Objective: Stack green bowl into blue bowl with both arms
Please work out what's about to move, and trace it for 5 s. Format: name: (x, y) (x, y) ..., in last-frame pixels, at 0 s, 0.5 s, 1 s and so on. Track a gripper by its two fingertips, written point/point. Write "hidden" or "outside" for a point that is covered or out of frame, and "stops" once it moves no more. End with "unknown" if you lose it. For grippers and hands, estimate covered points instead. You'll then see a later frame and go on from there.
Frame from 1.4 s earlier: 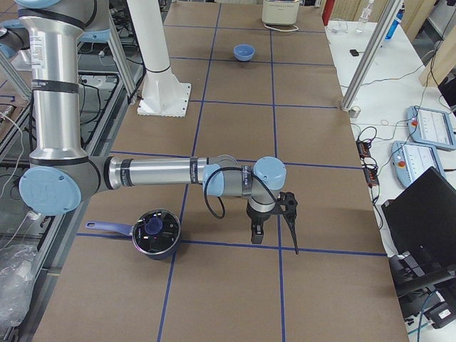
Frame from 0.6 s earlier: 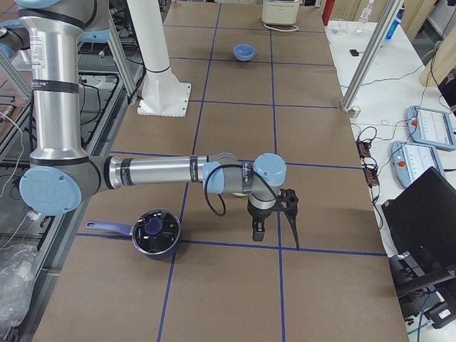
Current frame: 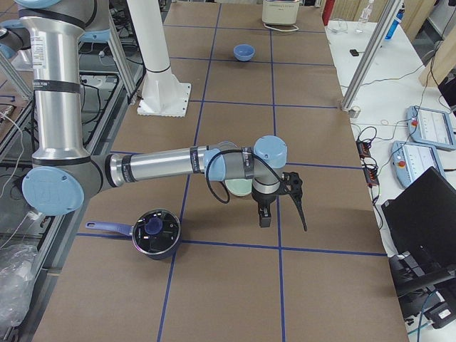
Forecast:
blue bowl: (244, 53) (244, 53) (244, 53) (244, 53) (244, 53) (244, 53) (243, 53) (249, 58) (250, 75) (249, 87) (247, 91)
robot's left gripper: outside (265, 5)/(263, 10) (258, 29)/(255, 36) (251, 41)/(247, 46) (249, 45)/(248, 47) (248, 46)/(248, 47) (247, 46)/(247, 46) (250, 49)/(250, 49) (251, 67)/(251, 67) (250, 80)/(250, 80) (247, 85)/(247, 85)

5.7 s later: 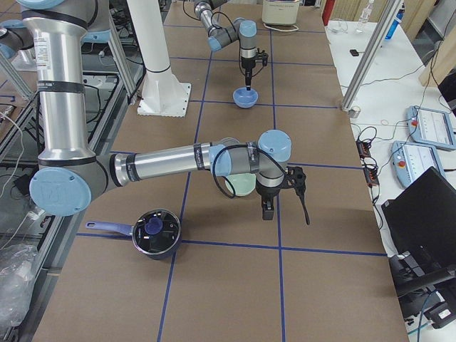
green bowl: (241, 182) (241, 182) (241, 182) (241, 182) (241, 182) (241, 182) (243, 181) (247, 172) (257, 146) (267, 120) (260, 109)
robot's left gripper: (251, 83)/(250, 89) (264, 49)/(261, 55) (274, 2)/(270, 8) outside outside outside outside outside stops
robot's right gripper: (264, 194)/(266, 217) (263, 193)/(265, 216) (263, 180)/(264, 202) (260, 174)/(261, 194) (252, 176)/(255, 193) (248, 184)/(250, 199) (245, 192)/(246, 196) (245, 190)/(245, 191) (249, 174)/(249, 175) (264, 132)/(264, 133) (258, 95)/(258, 96)

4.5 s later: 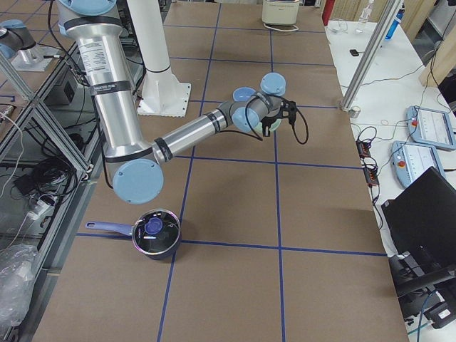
green bowl: (267, 120) (260, 109) (252, 99) (245, 89) (245, 92) (246, 94) stops
robot's right gripper: (264, 133)/(264, 133) (259, 95)/(258, 96) (245, 90)/(244, 91) (243, 95)/(243, 96) (243, 99)/(243, 99) (244, 100)/(244, 101) (244, 101)/(244, 102) (247, 98)/(246, 102) (263, 93)/(261, 106) (286, 117)/(287, 133) (293, 157)/(295, 177)

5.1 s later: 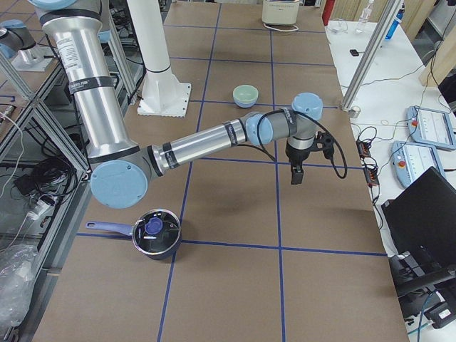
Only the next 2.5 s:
robot's right gripper: (291, 164)/(293, 184) (266, 204)/(267, 228) (252, 217)/(251, 242) stops

